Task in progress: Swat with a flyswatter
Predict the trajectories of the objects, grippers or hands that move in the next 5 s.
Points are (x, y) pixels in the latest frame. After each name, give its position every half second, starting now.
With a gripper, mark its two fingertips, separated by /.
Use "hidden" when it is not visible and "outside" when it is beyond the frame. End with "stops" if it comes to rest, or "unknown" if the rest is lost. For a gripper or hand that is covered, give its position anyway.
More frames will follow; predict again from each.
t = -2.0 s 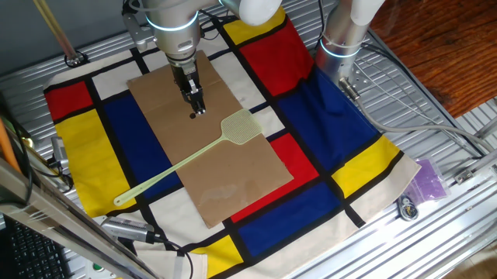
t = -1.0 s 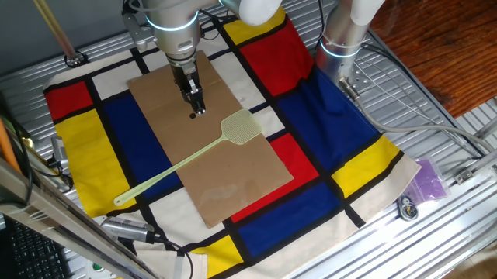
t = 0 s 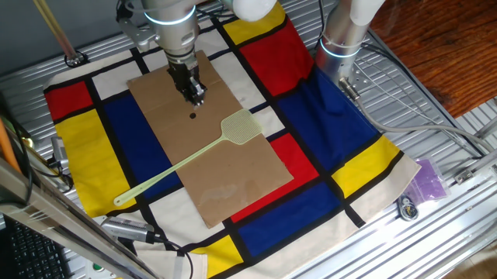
black two-finger gripper: (195, 109)/(201, 105) (192, 105)/(198, 102) (189, 115)/(195, 112) (177, 128)/(183, 127) (162, 137)/(168, 138) (153, 140)/(158, 143) (154, 140)/(159, 143) (155, 142)/(160, 145) (156, 152)/(161, 156) (160, 161)/(166, 165) (164, 165)/(170, 170)

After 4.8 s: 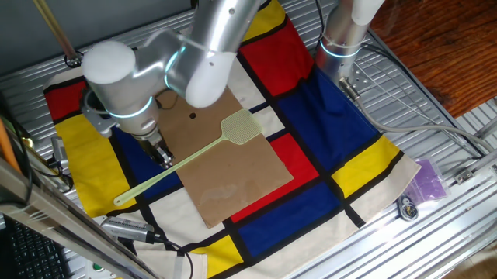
light green flyswatter: (191, 157) (191, 157) (191, 157) (191, 158) (192, 158) (192, 158) (193, 158) (193, 158) (190, 155) (186, 151) (182, 148)
black two-finger gripper: (162, 164)/(169, 169) (166, 165)/(172, 172) (169, 166)/(176, 174) (172, 167)/(179, 176) (174, 169)/(178, 174) (175, 169)/(178, 174) (175, 169)/(178, 174) (175, 169)/(178, 174) (173, 168)/(176, 172) (170, 164)/(174, 168) (169, 160)/(173, 164)

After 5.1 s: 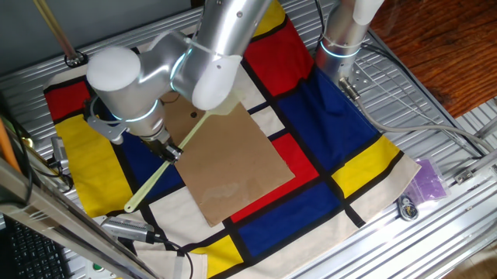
light green flyswatter: (182, 147) (178, 143) (175, 143) (173, 143) (172, 143) (172, 146) (186, 161) (184, 160) (183, 159) (183, 162) (185, 165)
black two-finger gripper: (169, 160)/(172, 163) (166, 157)/(171, 160) (164, 157)/(169, 160) (163, 158)/(167, 160) (162, 159)/(166, 161) (163, 159)/(168, 161) (175, 174)/(180, 177) (175, 176)/(181, 178) (175, 177)/(181, 179) (176, 179)/(182, 180) (177, 181)/(184, 182)

